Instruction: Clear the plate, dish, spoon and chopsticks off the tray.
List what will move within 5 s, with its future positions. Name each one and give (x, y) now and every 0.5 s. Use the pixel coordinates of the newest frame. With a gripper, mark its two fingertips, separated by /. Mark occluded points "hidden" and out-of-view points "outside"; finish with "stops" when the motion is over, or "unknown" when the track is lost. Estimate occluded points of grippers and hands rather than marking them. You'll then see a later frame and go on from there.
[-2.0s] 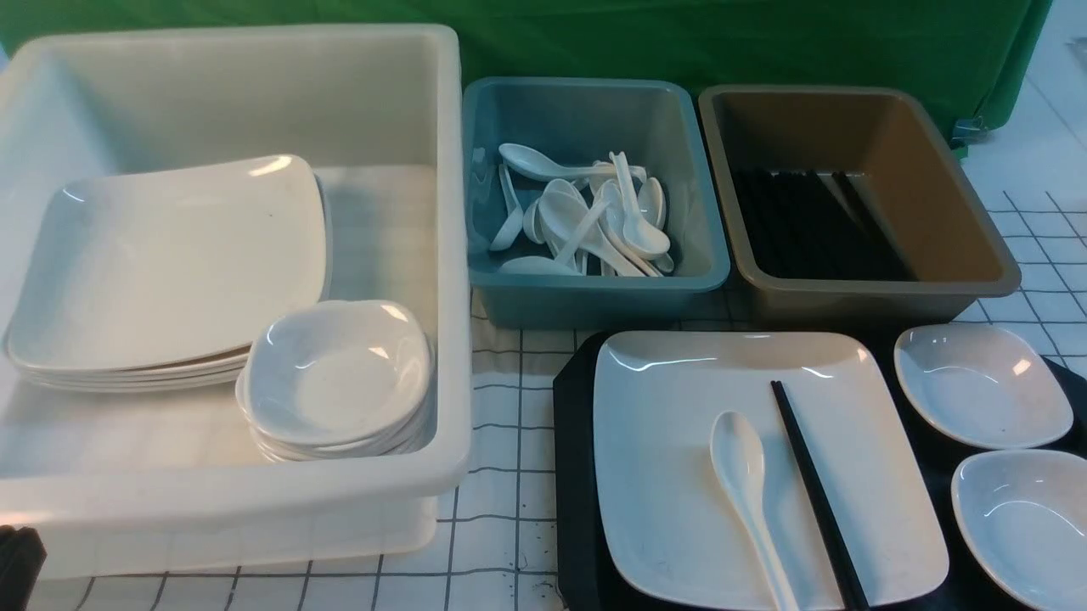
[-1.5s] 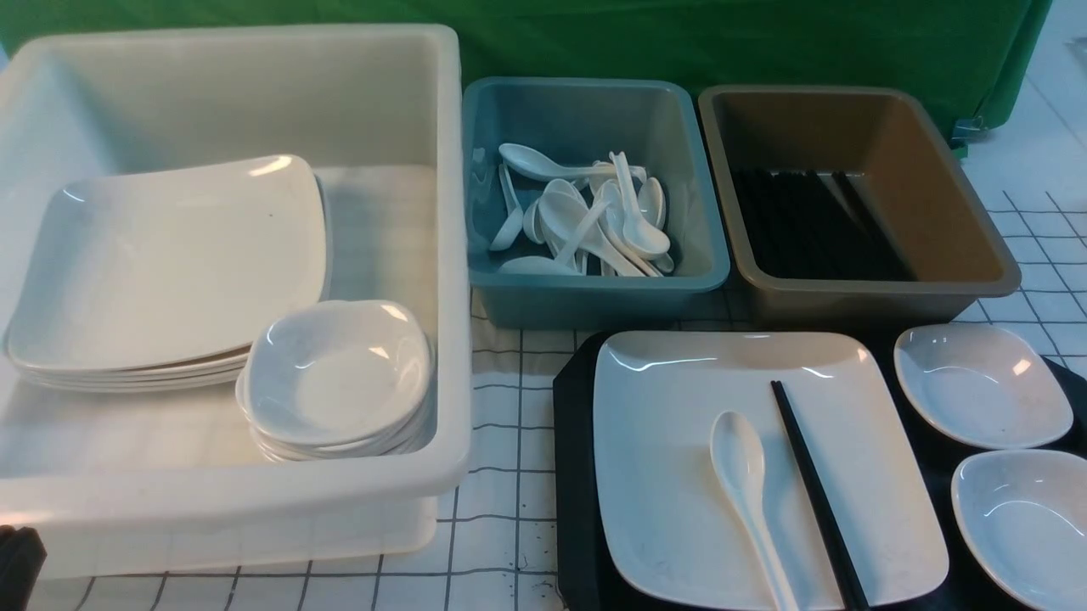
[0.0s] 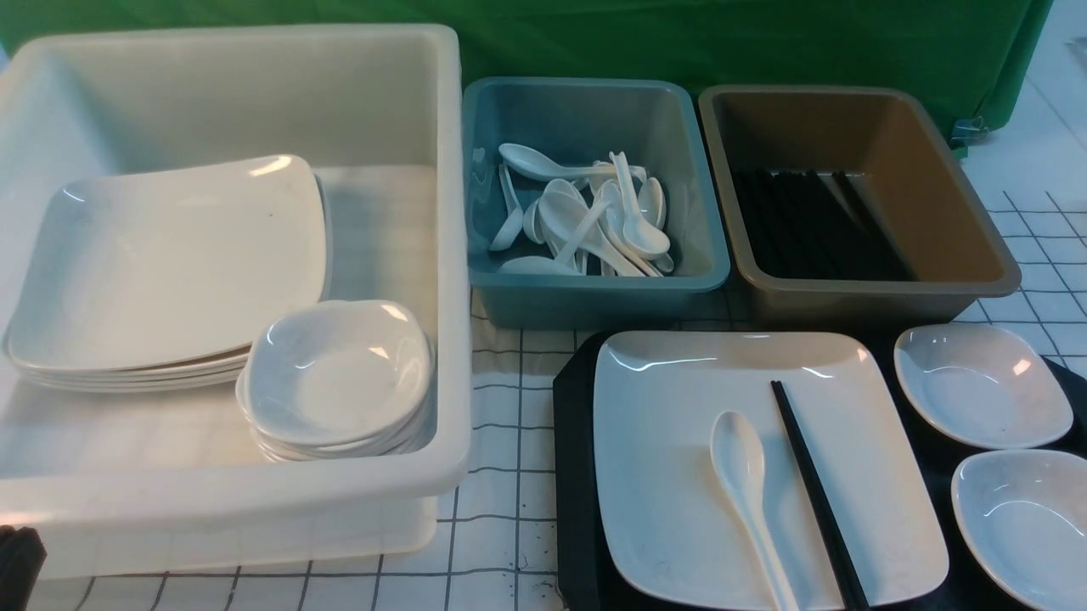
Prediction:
black chopsticks: (820, 499) (820, 499) (820, 499) (820, 499) (820, 499) (835, 498) (858, 372) (847, 133) (822, 168) (818, 217) (819, 224)
robot's right gripper: outside outside (983, 561)/(1017, 560) (843, 547)/(899, 532) (811, 562)/(868, 546) (846, 576)/(862, 571) (868, 463)/(885, 457) (842, 150)/(858, 149) (808, 168)/(825, 166) (821, 227)/(849, 224) (942, 146)/(954, 143)

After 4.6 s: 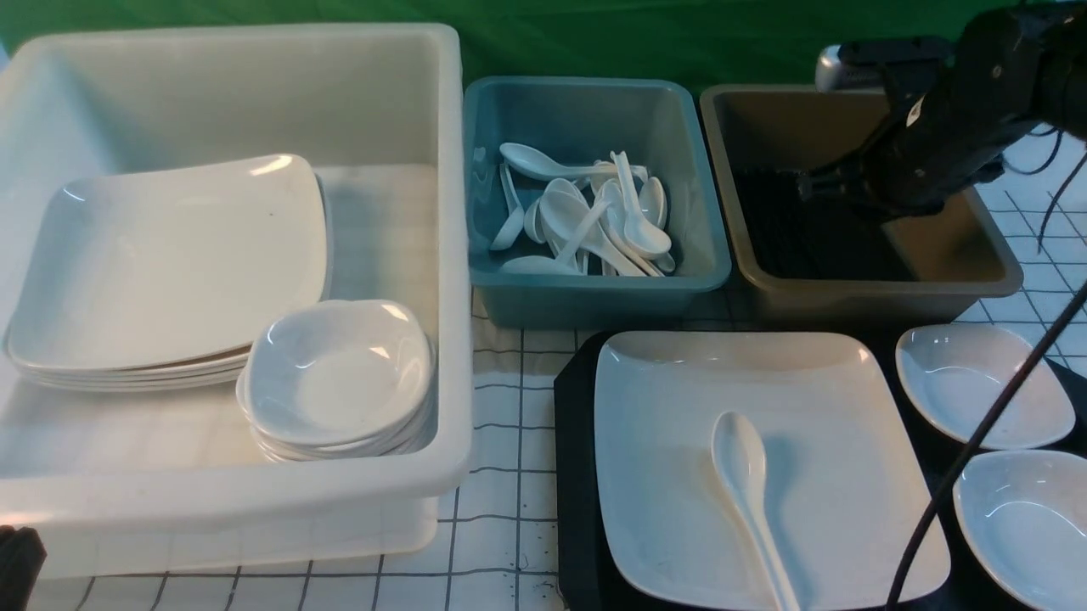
robot's left gripper: (21, 543)/(27, 544) (21, 543)/(27, 544) (21, 543)/(27, 544) (21, 543)/(27, 544) (21, 543)/(27, 544) (21, 543)/(27, 544) (21, 543)/(27, 544) (21, 543)/(26, 544) (43, 543)/(47, 542) (86, 528)/(87, 526) (70, 525)/(72, 522)
robot's right gripper: (842, 220)/(866, 216) (972, 112)/(985, 109) outside outside outside outside outside outside outside outside outside

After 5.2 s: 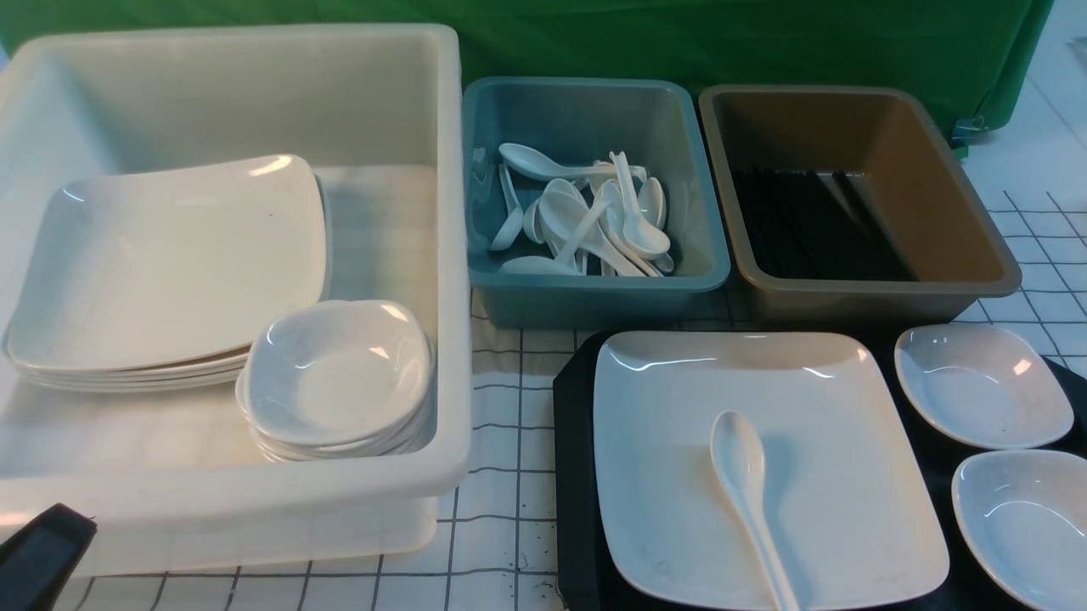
white soup spoon: (751, 506) (751, 506) (751, 506) (751, 506) (751, 506) (745, 505) (661, 301) (596, 186) (578, 213) stops
robot's left gripper: (68, 524)/(69, 521) (67, 524)/(69, 522) (69, 526)/(71, 524) (74, 530)/(75, 528) (81, 536)/(83, 534) (81, 536)/(83, 534) (85, 538)/(87, 536) (86, 539)/(88, 537) (89, 539)/(91, 537) (84, 502)/(84, 500) (248, 429)/(252, 427)
robot's right gripper: outside outside outside (751, 593)/(823, 559) (741, 592)/(811, 558) (734, 574)/(777, 553) (687, 365)/(704, 358) (603, 197)/(621, 192) (708, 130)/(724, 125) (1013, 9)/(1015, 8) outside

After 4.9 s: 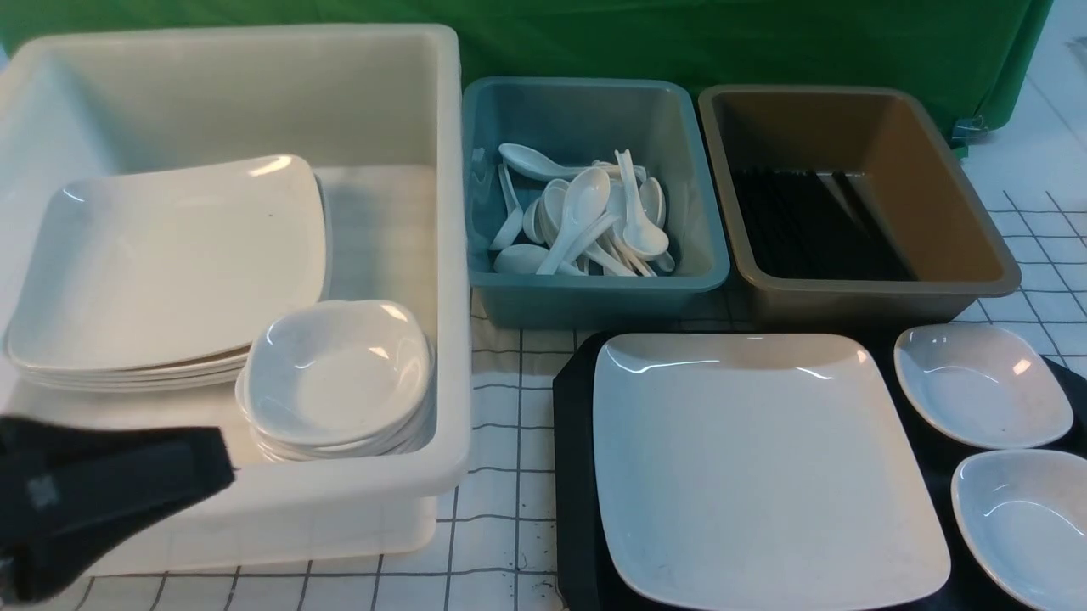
large white square plate: (766, 468) (766, 468) (766, 468) (766, 468) (773, 467) (784, 465) (795, 463) (805, 463) (808, 473) (783, 455) (774, 453)
small white dish: (1041, 530) (1041, 530) (1041, 530) (1041, 530) (1045, 530) (1052, 530) (1058, 530) (1065, 532) (1061, 537) (1046, 541) (1046, 541)
small white dish: (983, 387) (983, 387) (983, 387) (983, 387) (983, 387) (983, 387) (983, 387) (986, 380) (1007, 376) (990, 387) (987, 387)
robot's left gripper: (201, 458)/(204, 456) (440, 475)/(453, 472) (629, 607)/outside (605, 587)/(675, 596) (626, 573)/(693, 578) (664, 593)/(733, 597) (627, 564)/(694, 565) (661, 558)/(708, 554) (663, 540)/(673, 539) (648, 473)/(652, 473) (639, 420)/(643, 420)

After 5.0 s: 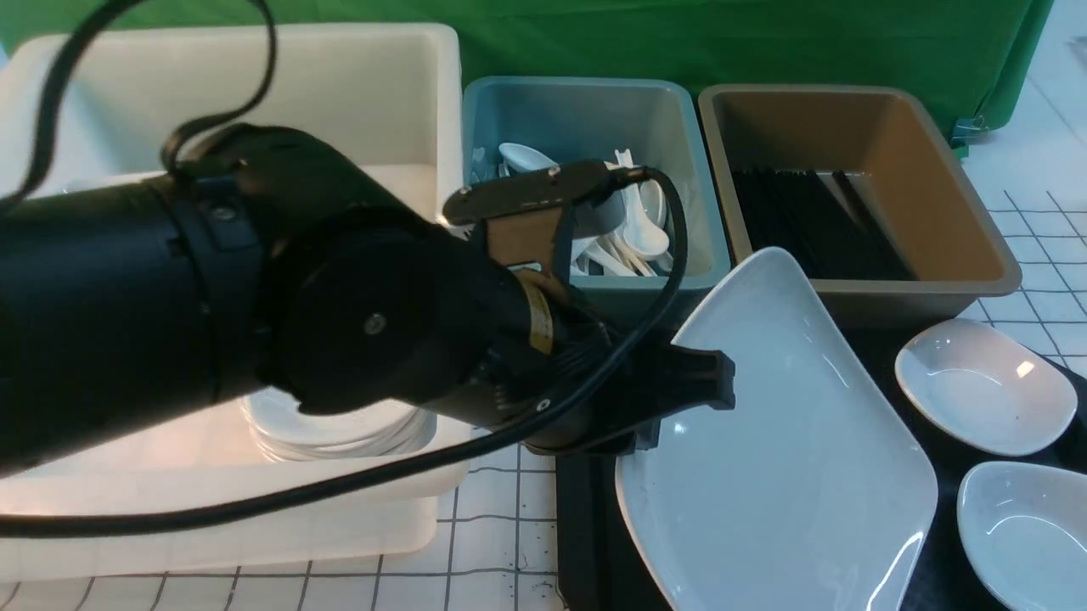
large white square plate: (774, 453) (785, 438) (664, 297) (305, 109) (94, 130) (140, 170) (156, 207) (163, 242) (166, 256) stops
robot's left gripper: (639, 420)/(643, 420) (645, 372)/(650, 371) (531, 212)/(536, 211) outside outside outside outside/(1, 214) outside outside/(1, 300) (51, 337)/(51, 337) (35, 342)/(36, 341)

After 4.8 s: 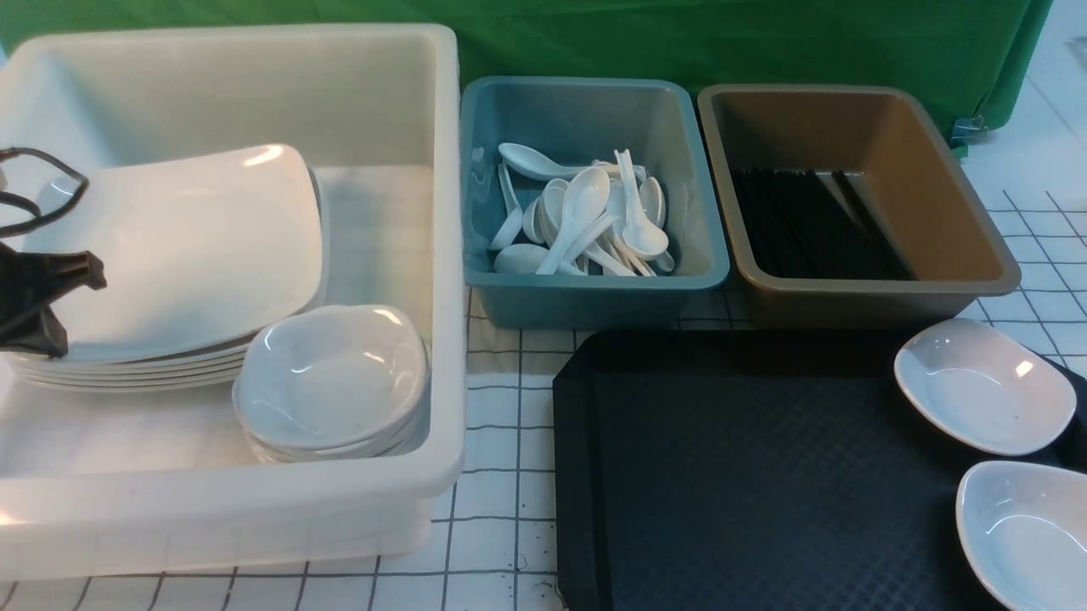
small white dish: (1046, 541) (1046, 541) (1046, 541) (1046, 541) (1046, 541) (1046, 541) (1046, 541) (1043, 538) (1027, 522) (985, 428) (467, 255)
robot's left gripper: (47, 341)/(48, 340) outside (308, 217)/(308, 217) (767, 422)/(779, 424) (802, 441)/(851, 454) (613, 281)/(616, 282) (286, 322)/(287, 322) (280, 341)/(281, 341) (274, 339)/(276, 339) (234, 276)/(236, 277) outside
robot's right gripper: outside outside outside outside outside outside (1004, 605)/(1064, 575) (962, 597)/(1013, 566) (988, 582)/(996, 576) (944, 476)/(950, 472) (456, 332)/(458, 324)

